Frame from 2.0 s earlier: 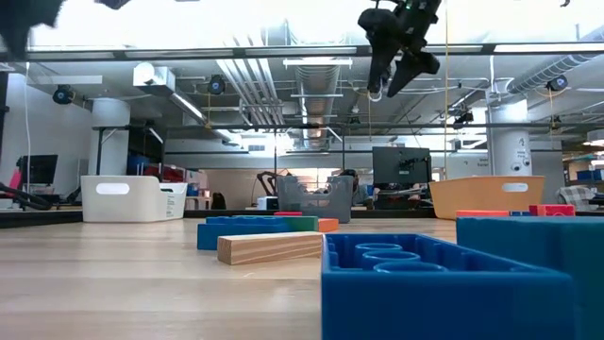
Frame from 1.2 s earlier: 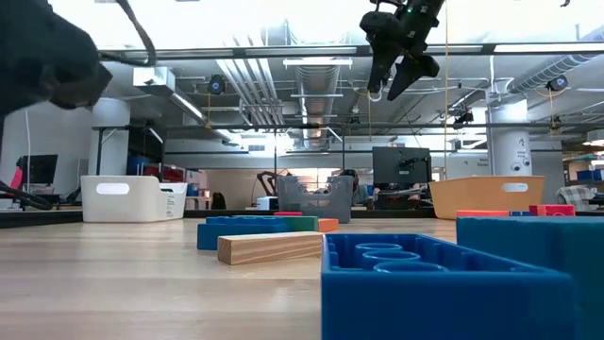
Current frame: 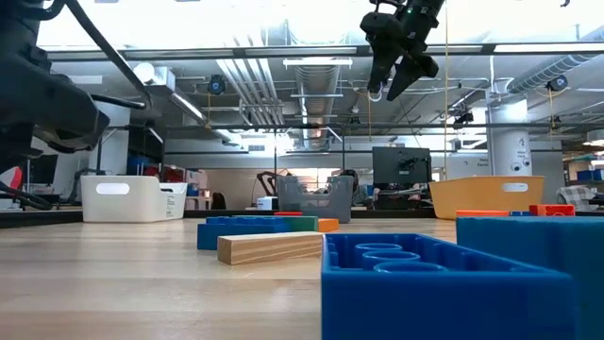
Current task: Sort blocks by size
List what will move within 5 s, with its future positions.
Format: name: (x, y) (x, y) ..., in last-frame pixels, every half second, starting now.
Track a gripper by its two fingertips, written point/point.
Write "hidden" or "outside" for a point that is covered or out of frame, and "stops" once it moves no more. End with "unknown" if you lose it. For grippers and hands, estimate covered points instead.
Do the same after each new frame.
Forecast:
left gripper: outside (121, 76)/(143, 66) outside outside outside outside outside outside (256, 11)/(251, 9) (176, 48)/(187, 47) (90, 77)/(107, 76)
right gripper: (371, 93)/(389, 100) (367, 41)/(374, 65) (316, 0)/(312, 14) outside outside outside outside outside (456, 178)/(473, 174) (435, 146)/(454, 146) (419, 131)/(439, 132)

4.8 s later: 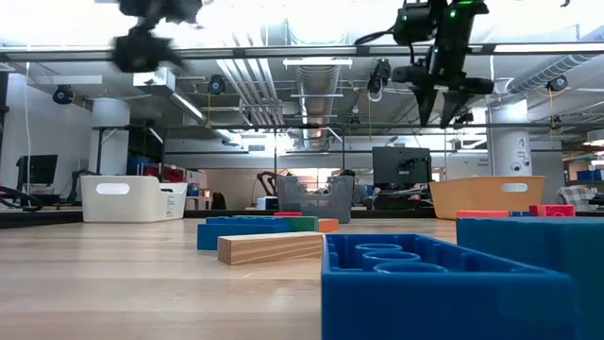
long red block: hidden hidden hidden hidden hidden hidden hidden hidden (95, 123) (191, 129) (166, 140)
left gripper: (127, 70)/(149, 69) (34, 88)/(44, 87) outside outside outside outside outside outside (109, 120)/(127, 122) (192, 122)/(210, 124) (160, 135)/(180, 138)
right gripper: (423, 127)/(443, 129) (414, 135)/(434, 137) (412, 136)/(432, 137) (411, 136)/(430, 138) (410, 136)/(429, 138) (409, 135)/(428, 138) (409, 135)/(428, 138) (408, 135)/(427, 138) (407, 135)/(426, 138) (406, 134)/(424, 137) (401, 133)/(419, 136)

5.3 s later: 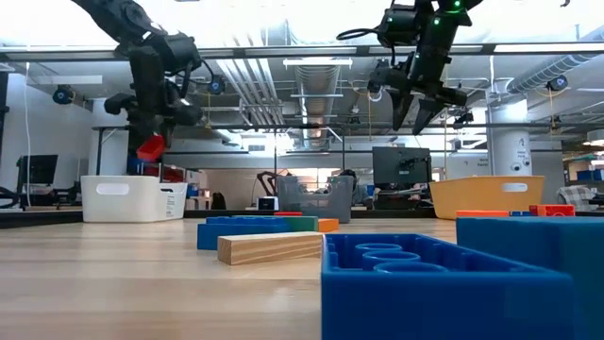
left gripper: (142, 147)/(163, 148) (146, 155)/(173, 151) (184, 148)/(202, 145) (209, 132)/(215, 128) (225, 114)/(231, 107) (240, 105)/(250, 92) stops
right gripper: (394, 131)/(413, 135) (393, 130)/(412, 135) (392, 127)/(411, 132) (390, 113)/(406, 120) (370, 92)/(376, 105) (353, 117)/(356, 136) (317, 187)/(327, 199) (300, 203)/(313, 213) (289, 206)/(302, 215) (286, 212)/(297, 219) (289, 221)/(295, 226)

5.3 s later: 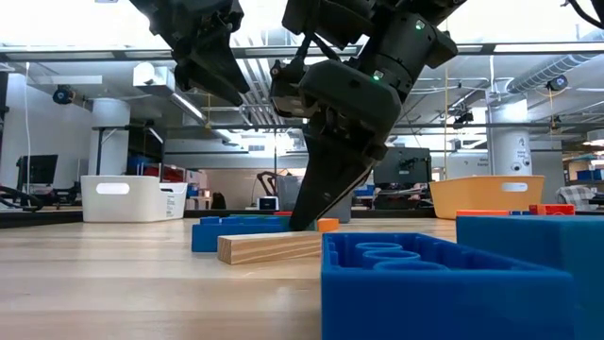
green wooden block: (284, 226) (294, 160) (387, 124) (453, 138) (472, 154) hidden hidden hidden hidden hidden hidden
left gripper: (240, 106)/(248, 92) (244, 76)/(254, 62) (255, 31)/(263, 18) (252, 28)/(260, 15) (251, 35)/(262, 21) (251, 41)/(265, 26) (259, 64)/(271, 52) (276, 94)/(285, 82) (311, 145)/(316, 135) (292, 185)/(297, 180) (288, 194)/(293, 189)
right gripper: (291, 226)/(294, 230) (306, 153)/(311, 158) (393, 119)/(400, 119) (457, 135)/(465, 134) (473, 153)/(483, 149) (467, 158)/(479, 156) (445, 144)/(456, 144) (428, 124)/(438, 127) (431, 91)/(442, 96) (430, 82)/(448, 92) (427, 88)/(446, 97)

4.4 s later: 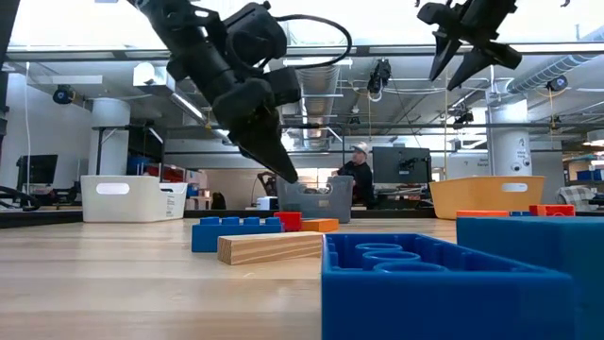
small red studded brick: (288, 222) (288, 222) (288, 222) (288, 222) (289, 222) (284, 222) (284, 222) (284, 222) (283, 222) (291, 191) (304, 131)
orange wooden block: (318, 226) (318, 226) (318, 226) (318, 226) (328, 226) stops
left gripper: (293, 183)/(297, 178) (288, 192)/(294, 187) (287, 205)/(292, 200) (289, 225)/(293, 220) (288, 225)/(293, 221) (285, 219)/(290, 215) (283, 216)/(288, 212) (282, 222)/(286, 219) (282, 223)/(286, 220) (287, 192)/(292, 188) (301, 131)/(306, 126)
right gripper: (430, 81)/(448, 91) (427, 87)/(447, 96) (426, 90)/(445, 99) (426, 90)/(445, 99) (426, 90)/(445, 99) (426, 90)/(445, 99) (426, 90)/(445, 99) (426, 90)/(445, 99) (426, 90)/(445, 99) (425, 89)/(444, 99) (387, 69)/(403, 87)

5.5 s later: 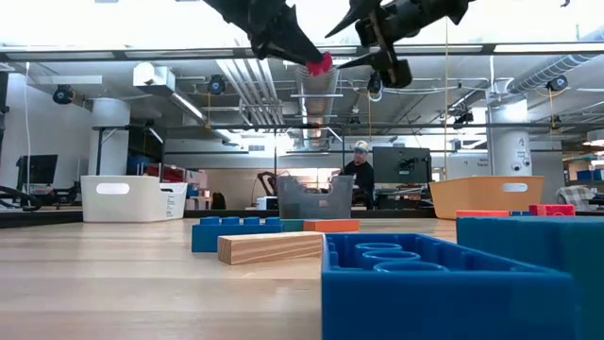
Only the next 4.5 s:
small red studded brick: (319, 63) (329, 47) (334, 80) (339, 113) (328, 166) (320, 209) stops
left gripper: (318, 63)/(322, 59) (330, 47)/(334, 42) (303, 68)/(310, 61) (276, 90)/(286, 80) (251, 93)/(260, 84) (236, 102)/(244, 94) (258, 133)/(266, 126) (283, 164)/(289, 158) (296, 202)/(301, 197) (296, 233)/(302, 229)
right gripper: (325, 38)/(336, 68) (324, 33)/(332, 73) (329, 70)/(338, 96) (334, 108)/(343, 120) (329, 114)/(342, 129) (330, 113)/(346, 130) (356, 80)/(374, 98) (377, 56)/(397, 75) (377, 64)/(400, 81) (377, 68)/(402, 83)

